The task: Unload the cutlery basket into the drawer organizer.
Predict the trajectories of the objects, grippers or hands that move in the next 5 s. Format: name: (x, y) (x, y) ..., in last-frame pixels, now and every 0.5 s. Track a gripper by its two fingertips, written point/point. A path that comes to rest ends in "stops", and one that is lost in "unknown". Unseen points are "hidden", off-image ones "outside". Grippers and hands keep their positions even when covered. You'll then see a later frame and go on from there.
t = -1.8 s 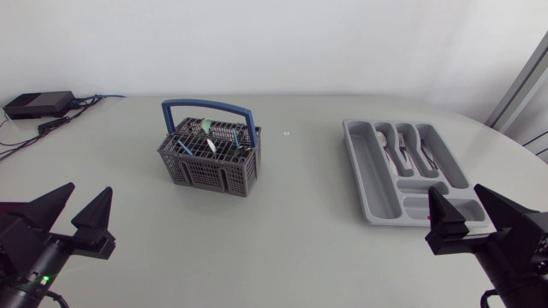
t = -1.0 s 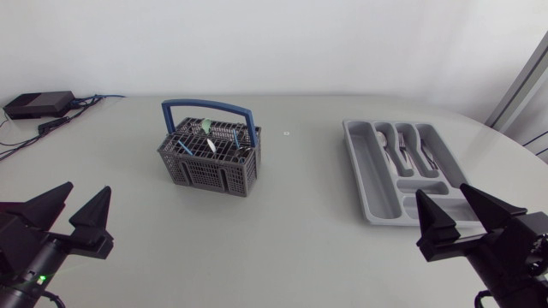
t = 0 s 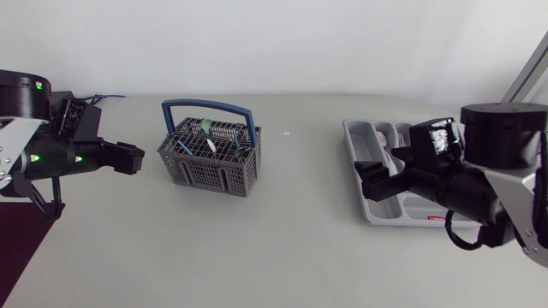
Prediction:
grey cutlery basket with blue handle: (211, 155) (211, 155) (211, 155) (210, 155) (209, 157) (249, 170) (253, 172) (250, 174) (247, 176) (244, 179) (242, 181)
blue chopstick: (192, 156) (192, 156) (192, 156) (190, 156) (188, 157) (231, 172) (235, 173) (235, 177) (235, 182) (232, 187) (231, 190)
white spoon: (215, 155) (215, 155) (215, 155) (213, 155) (212, 157) (254, 171) (257, 172) (257, 175) (256, 178) (254, 182) (253, 184)
blue chopstick: (238, 148) (238, 148) (238, 148) (237, 149) (235, 151) (285, 166) (288, 169) (287, 171) (286, 172) (286, 176) (285, 177)
robot's left gripper: (118, 153)/(152, 161) (137, 146)/(163, 158) (147, 143)/(169, 158) (150, 144)/(171, 160) (150, 143)/(171, 160) (151, 145)/(171, 162) (175, 152)/(194, 168) (191, 156)/(210, 173) (196, 159)/(214, 179) (177, 169)/(197, 191) (177, 169)/(197, 191)
robot's right gripper: (353, 166)/(393, 154) (303, 169)/(331, 145) (263, 150)/(284, 132) (241, 134)/(253, 124) (245, 135)/(249, 131) (293, 152)/(296, 148) (306, 165)/(321, 140) (310, 177)/(327, 157) (307, 178)/(325, 159) (292, 190)/(309, 167) (295, 189)/(313, 166)

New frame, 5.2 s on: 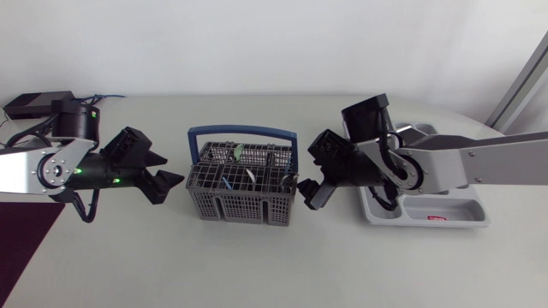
blue chopstick: (231, 190) (231, 190) (231, 190) (231, 190) (231, 190) (229, 191) (223, 181) (213, 153) (260, 181) (292, 196) (301, 192)
robot's left gripper: (169, 166)/(189, 188) (175, 162)/(191, 200) (217, 172)/(226, 206) (224, 171)/(231, 196) (229, 183)/(232, 195) (230, 187)/(231, 190) (215, 174)/(216, 178) (188, 130)/(190, 136) (253, 165)/(255, 171) (291, 173)/(293, 178) (295, 167)/(296, 172)
robot's right gripper: (296, 189)/(316, 164) (323, 192)/(347, 161) (322, 205)/(344, 169) (320, 207)/(342, 171) (320, 215)/(341, 179) (318, 217)/(338, 181) (311, 225)/(331, 186) (315, 233)/(337, 188) (316, 236)/(338, 183) (290, 229)/(308, 187) (297, 209)/(301, 201)

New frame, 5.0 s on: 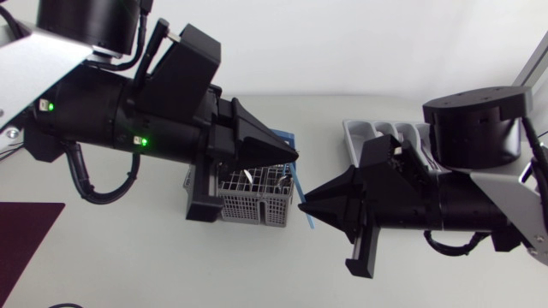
blue chopstick: (301, 192) (307, 190) (355, 170) (375, 163) (376, 159) (373, 178) (370, 181) stops
robot's left gripper: (295, 167)/(296, 172) (280, 126)/(292, 152) (225, 81)/(244, 125) (236, 149)/(235, 204) (244, 168)/(233, 216) (250, 157)/(233, 198) (255, 163)/(238, 194) (255, 172)/(236, 199) (256, 170)/(237, 196) (253, 163)/(235, 190) (246, 155)/(227, 185)
robot's right gripper: (297, 209)/(301, 201) (303, 212)/(303, 211) (353, 191)/(354, 191) (373, 178)/(374, 177) (375, 171)/(376, 171) (370, 176)/(377, 175) (357, 173)/(381, 171) (354, 180)/(379, 176) (354, 183)/(379, 179) (352, 179)/(377, 175) (351, 178)/(376, 172)

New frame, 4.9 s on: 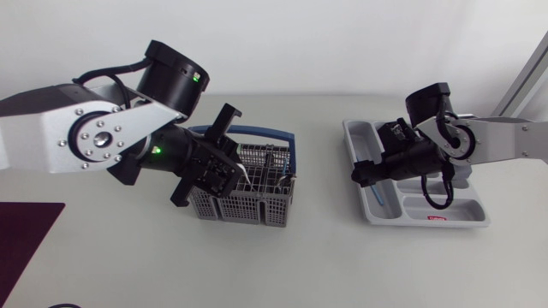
white spoon: (248, 180) (245, 175) (243, 174) (241, 172) (265, 161) (301, 167) (302, 172) (303, 175) (299, 176) (331, 183) (379, 193)
robot's left gripper: (247, 157)/(228, 187) (244, 149)/(224, 181) (243, 147)/(223, 180) (237, 145)/(218, 182) (249, 149)/(250, 159) (276, 157)/(280, 164) (279, 171)/(284, 175) (280, 171)/(285, 175) (281, 171)/(287, 175) (262, 123)/(285, 132) (262, 154)/(278, 181)
robot's right gripper: (351, 180)/(376, 174) (327, 184)/(353, 171) (284, 211)/(308, 181) (282, 225)/(305, 190) (301, 212)/(329, 172) (301, 190)/(335, 150) (295, 181)/(313, 158) (298, 177)/(304, 168) (298, 176)/(300, 173) (323, 186)/(323, 186) (379, 194)/(380, 193)

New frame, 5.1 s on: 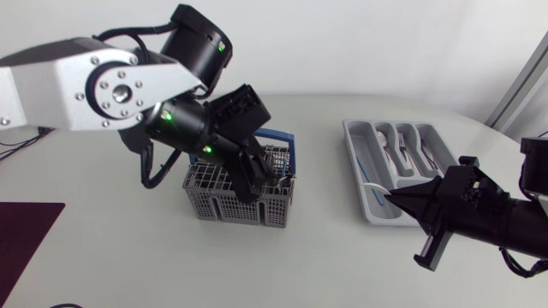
white spoon: (389, 195) (409, 211) (426, 211) (437, 206) (443, 198) (441, 205) (440, 217) stops
blue chopstick: (283, 177) (283, 177) (283, 177) (283, 177) hidden hidden (280, 165) (276, 142) (284, 132) (306, 158) (310, 167)
robot's left gripper: (263, 162)/(277, 192) (270, 171)/(280, 205) (271, 150)/(287, 181) (282, 164)/(292, 185) (288, 169)/(293, 179) (289, 171)/(293, 178) (286, 156)/(290, 163) (281, 124)/(286, 132) (291, 114)/(296, 122) (315, 142)/(321, 150) (319, 148)/(325, 155)
robot's right gripper: (384, 197)/(384, 197) (403, 217)/(403, 217) (421, 215)/(421, 215) (431, 212)/(431, 212) (439, 199)/(439, 199) (436, 212)/(440, 193) (428, 215)/(437, 182) (386, 215)/(402, 175) (341, 202)/(359, 159) (314, 200)/(326, 165) (306, 197)/(309, 187)

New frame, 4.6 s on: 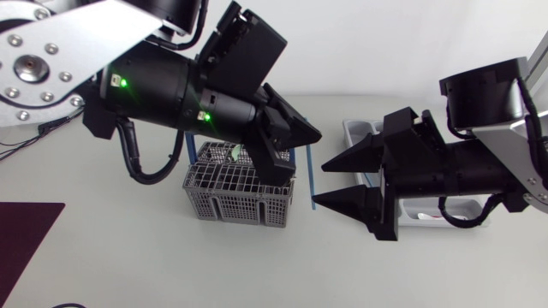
blue chopstick: (310, 163) (310, 168) (314, 175) (353, 174) (386, 166) (388, 163) (380, 163) (368, 181) stops
robot's left gripper: (317, 146)/(323, 154) (320, 148)/(326, 155) (310, 132)/(326, 150) (258, 82)/(287, 106) (270, 131)/(291, 170) (267, 155)/(283, 195) (265, 159)/(279, 198) (263, 162)/(276, 201) (267, 155)/(281, 194) stops
robot's right gripper: (310, 202)/(321, 170) (306, 195)/(308, 190) (306, 196)/(306, 196) (352, 191)/(352, 191) (385, 184)/(386, 183) (382, 180)/(382, 180) (376, 176)/(377, 176) (370, 176)/(383, 175) (378, 179)/(397, 175) (364, 203)/(383, 184) (346, 227)/(362, 198)

